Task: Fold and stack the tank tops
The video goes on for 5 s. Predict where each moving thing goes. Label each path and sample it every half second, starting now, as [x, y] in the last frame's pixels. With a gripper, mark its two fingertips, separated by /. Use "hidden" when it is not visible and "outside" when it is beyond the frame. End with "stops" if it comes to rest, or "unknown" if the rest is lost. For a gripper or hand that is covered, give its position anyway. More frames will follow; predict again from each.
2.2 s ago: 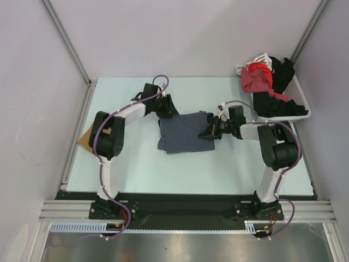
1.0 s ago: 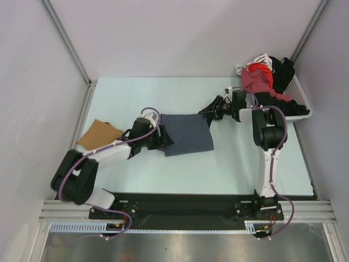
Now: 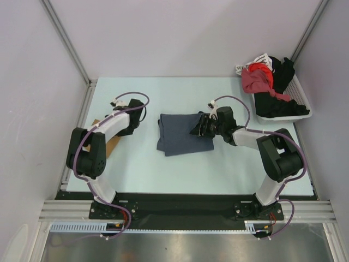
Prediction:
tan tank top: [100, 139] [100, 139] [101, 138] [114, 143] [137, 157] [145, 168] [145, 168] [145, 167] [144, 166] [144, 155] [155, 129]
robot's left gripper: [107, 137]/[119, 135] [110, 139]/[121, 139] [115, 143]/[115, 143] [139, 146]/[139, 146] [151, 175]/[151, 175] [143, 178]/[162, 177] [123, 179]/[138, 169] [126, 173]/[132, 168] [135, 168]/[135, 168] [135, 154]/[135, 154] [146, 129]/[146, 129]
robot's right gripper: [190, 133]/[196, 134] [191, 133]/[197, 134] [191, 132]/[197, 134] [191, 133]/[197, 134] [181, 139]/[187, 139] [170, 159]/[180, 159] [158, 162]/[167, 162] [154, 162]/[159, 162] [153, 162]/[153, 162] [148, 151]/[148, 151] [162, 126]/[162, 126]

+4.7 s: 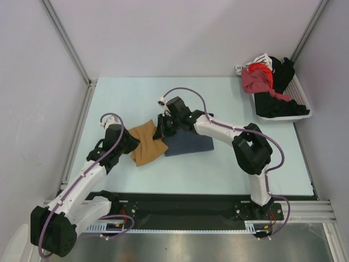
tan tank top: [147, 143] [162, 118] [184, 124] [189, 134] [188, 134] [187, 134] stops
robot's left gripper: [138, 141]/[138, 141] [156, 114]/[156, 114] [178, 123]/[178, 123] [176, 131]/[187, 129] [180, 123]/[191, 121] [183, 125]/[184, 125] [173, 123]/[174, 123] [174, 127]/[178, 126] [165, 123]/[177, 120] [180, 119]/[180, 119] [171, 116]/[171, 116]
robot's right gripper: [155, 139]/[155, 139] [172, 117]/[172, 117] [196, 125]/[196, 125] [200, 134]/[209, 137] [200, 128]/[207, 130] [200, 127]/[200, 127] [193, 122]/[193, 122] [199, 125]/[200, 126] [200, 118]/[206, 121] [193, 117]/[193, 117] [197, 118]/[197, 118]

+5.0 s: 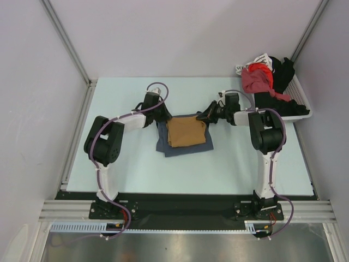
dark blue tank top: [185, 135] [185, 135] [185, 135] [185, 135] [185, 135] [177, 132] [137, 138] [107, 145] [106, 146] [102, 145] [101, 145]
tan tank top: [187, 132] [187, 132] [187, 132] [187, 133] [187, 132] [176, 130] [136, 136] [106, 142] [104, 144] [101, 144] [100, 144]
robot's left gripper: [171, 117]/[172, 117] [177, 120]/[179, 120] [176, 140]/[177, 140] [157, 133]/[170, 130] [159, 137]/[172, 135] [161, 131]/[161, 131] [108, 149]/[108, 149] [93, 167]/[93, 153] [77, 158]/[79, 139] [132, 131]/[147, 125] [142, 145]/[157, 146]
robot's right gripper: [197, 118]/[197, 118] [189, 123]/[189, 123] [193, 141]/[193, 141] [199, 134]/[206, 136] [206, 132]/[216, 135] [207, 132]/[217, 136] [206, 132]/[215, 135] [205, 132]/[215, 136] [206, 132]/[215, 136] [215, 134]/[226, 136] [221, 146]/[234, 146]

